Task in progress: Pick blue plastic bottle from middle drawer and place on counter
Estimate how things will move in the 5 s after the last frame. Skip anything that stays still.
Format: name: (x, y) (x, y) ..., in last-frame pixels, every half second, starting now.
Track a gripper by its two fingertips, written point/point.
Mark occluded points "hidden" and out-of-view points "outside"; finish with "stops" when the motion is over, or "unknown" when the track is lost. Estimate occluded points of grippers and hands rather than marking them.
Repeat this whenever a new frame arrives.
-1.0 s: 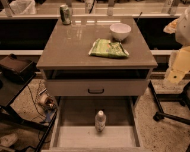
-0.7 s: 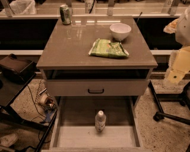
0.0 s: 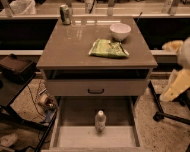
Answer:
clear plastic bottle: (100, 121) (100, 121) (100, 121) (100, 121) (100, 121) (100, 121) (100, 121) (98, 122) (93, 124) stops
robot gripper: (162, 47)/(161, 99) (161, 61)/(155, 109) (159, 75)/(150, 119) (153, 87)/(141, 128) (139, 95)/(127, 132) (126, 101)/(114, 133) (115, 104)/(103, 135) (104, 108)/(94, 133) (92, 113)/(87, 127) (91, 115)/(88, 126) (91, 115)/(87, 127)

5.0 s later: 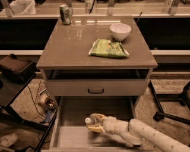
clear plastic bottle: (92, 124) (92, 118) (93, 104) (93, 71) (91, 52) (88, 39) (84, 23) (70, 19) (61, 25) (62, 28) (62, 29)
robot gripper: (91, 115)/(87, 127) (90, 108)/(87, 120) (91, 91)/(88, 104) (91, 58)/(86, 67) (89, 39)/(84, 45) (86, 26)/(80, 31) (82, 9)/(75, 12) (68, 5)/(62, 6) (59, 12)/(52, 14) (59, 16)/(53, 18) (60, 17)/(53, 20)

